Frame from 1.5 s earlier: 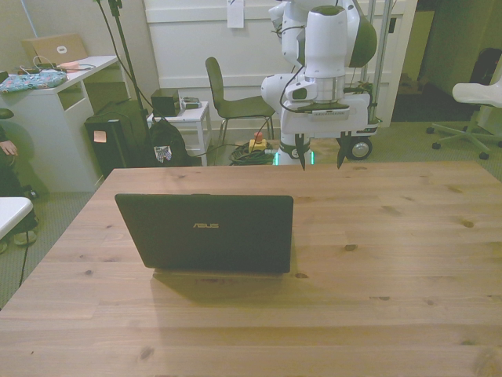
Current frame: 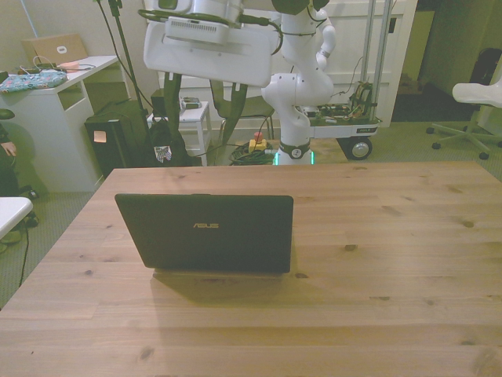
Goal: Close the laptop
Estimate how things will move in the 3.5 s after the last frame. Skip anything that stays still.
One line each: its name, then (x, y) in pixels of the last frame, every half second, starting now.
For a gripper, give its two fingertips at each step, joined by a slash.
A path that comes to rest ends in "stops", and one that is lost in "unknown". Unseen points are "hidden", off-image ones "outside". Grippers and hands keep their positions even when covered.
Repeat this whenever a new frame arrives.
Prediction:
black ASUS laptop: (210, 233) (210, 233) (210, 233) (210, 232) (211, 230) (212, 228) (216, 229) (220, 231)
robot gripper: (173, 139)/(224, 145) (144, 187)/(196, 193) (149, 227)/(194, 229) (168, 228)/(198, 229) (187, 216)/(205, 217) (207, 204)/(213, 204) (231, 200)/(234, 200) (255, 198)/(258, 198)

